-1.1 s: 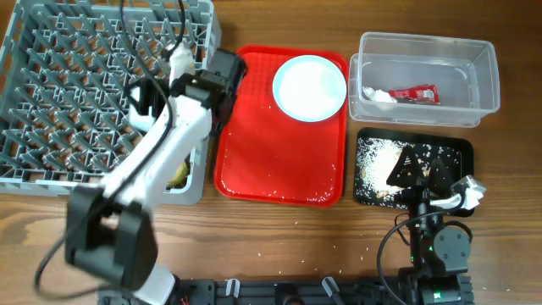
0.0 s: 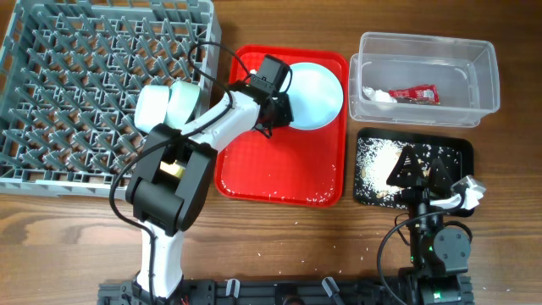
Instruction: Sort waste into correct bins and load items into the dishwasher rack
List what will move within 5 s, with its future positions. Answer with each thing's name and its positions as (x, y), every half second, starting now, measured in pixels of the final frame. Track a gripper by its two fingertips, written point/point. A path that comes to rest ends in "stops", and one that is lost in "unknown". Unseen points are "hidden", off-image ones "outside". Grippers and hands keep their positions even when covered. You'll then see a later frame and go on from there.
light blue plate: (308, 96) (269, 101) (151, 82) (97, 73) (102, 83) (102, 83) hidden hidden (104, 89) stops
robot's left gripper: (278, 120)/(287, 118) (244, 123)/(244, 123) (98, 98)/(98, 98) (68, 74)/(68, 74) (65, 75)/(65, 75) (64, 67)/(64, 67) (64, 63)/(65, 64) (68, 38)/(116, 51) (121, 114)/(184, 111) (151, 114)/(208, 112) (188, 167)/(228, 184)

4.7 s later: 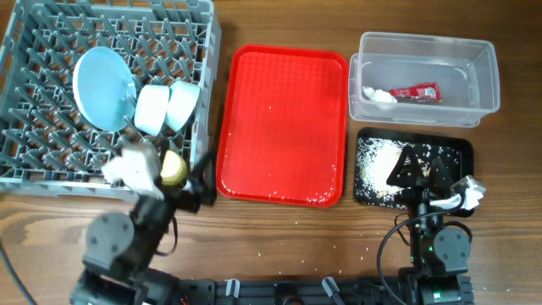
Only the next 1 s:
robot's left gripper: (168, 138)/(213, 145) (193, 165)/(232, 181) (181, 162)/(222, 173)

